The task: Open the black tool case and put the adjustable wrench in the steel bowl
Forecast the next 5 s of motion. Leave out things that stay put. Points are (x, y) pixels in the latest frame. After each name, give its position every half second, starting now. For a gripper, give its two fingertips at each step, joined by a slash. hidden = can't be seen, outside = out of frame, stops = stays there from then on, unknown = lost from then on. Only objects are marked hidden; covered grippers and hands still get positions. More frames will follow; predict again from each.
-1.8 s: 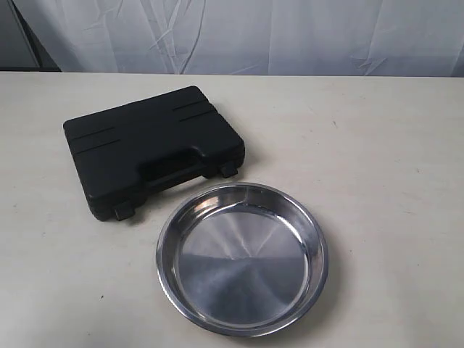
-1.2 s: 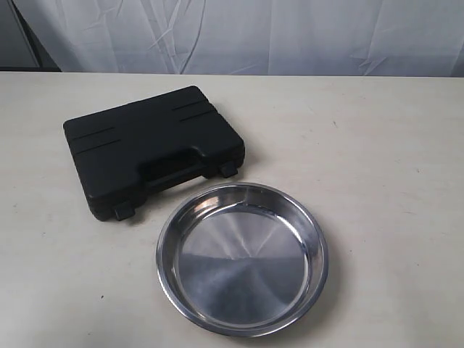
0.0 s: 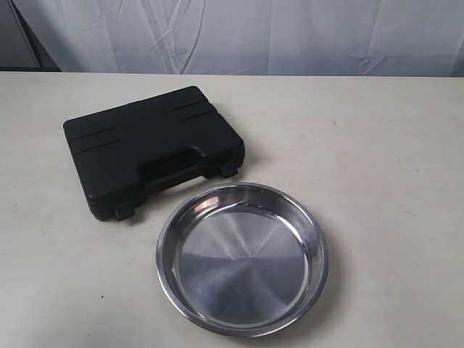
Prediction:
black tool case: (154, 151) (154, 151) (154, 151) (154, 151) (154, 150) (154, 149) (154, 148) (154, 147) (153, 146) (154, 146) (165, 132)
robot's right gripper: outside (245, 61)/(245, 61) (142, 190)/(147, 165) (137, 183)/(140, 158) (142, 191)/(145, 170) (139, 188)/(141, 169) (143, 187)/(145, 167) (141, 182)/(144, 161) (137, 187)/(143, 155) (137, 183)/(141, 164) (121, 149)/(127, 137)

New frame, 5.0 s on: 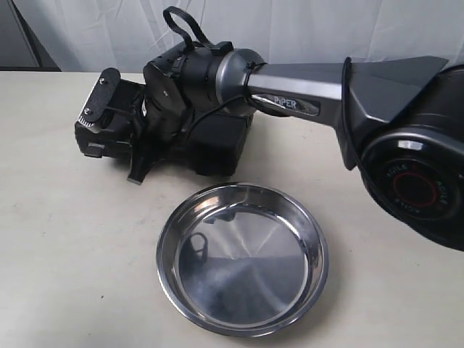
black tool case: (165, 132) (174, 138) (176, 138) (184, 133) (203, 123) (219, 112) (234, 104) (260, 100) (280, 98) (292, 98) (299, 98)
adjustable wrench with black handle: hidden hidden hidden hidden (214, 132) (224, 133) (233, 134) (247, 133) (256, 132) stops
robot's right gripper: (121, 149)/(127, 137) (127, 162)/(132, 152) (128, 168)/(133, 157) (123, 129)/(128, 118) (160, 73)/(167, 65) (169, 53)/(178, 47) (201, 23)/(211, 19) (255, 8)/(262, 5) (277, 21)/(302, 8) (297, 27)/(325, 9) (326, 28)/(354, 6)

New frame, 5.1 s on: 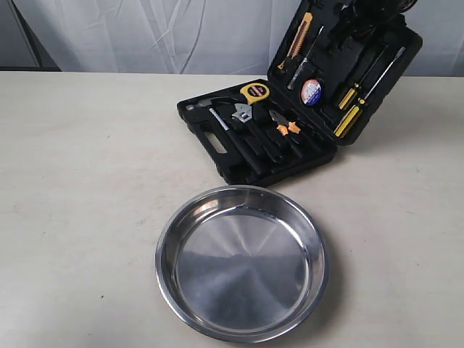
black tool case: (300, 99) (299, 114) (299, 120) stops
robot's right gripper: (329, 29)/(357, 7) (320, 31)/(345, 18) (223, 81)/(224, 81) (296, 115)/(296, 115) (234, 107)/(235, 107) (220, 111)/(247, 103) (221, 123)/(247, 115) (228, 125)/(238, 122) (222, 134)/(243, 127) (230, 131)/(241, 127) (231, 126)/(242, 122)

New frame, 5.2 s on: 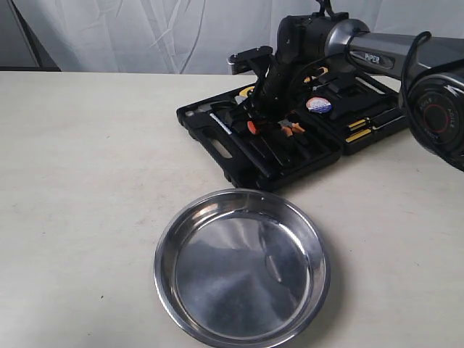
adjustable wrench with black handle: (262, 133) (274, 133) (285, 133) (262, 204) (248, 241) (252, 254) (254, 263) stops
robot's right gripper: (231, 124)/(242, 120) (229, 93)/(240, 87) (238, 99)/(251, 94) (221, 225)/(234, 214) (211, 239)/(225, 229) (213, 247)/(226, 236) (216, 252)/(232, 240) (220, 229)/(221, 228) (240, 107)/(241, 107) (304, 64)/(304, 64) outside

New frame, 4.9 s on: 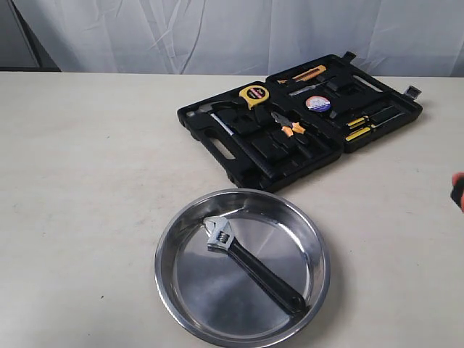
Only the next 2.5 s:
robot's right gripper: (460, 176)/(460, 176) outside outside stops

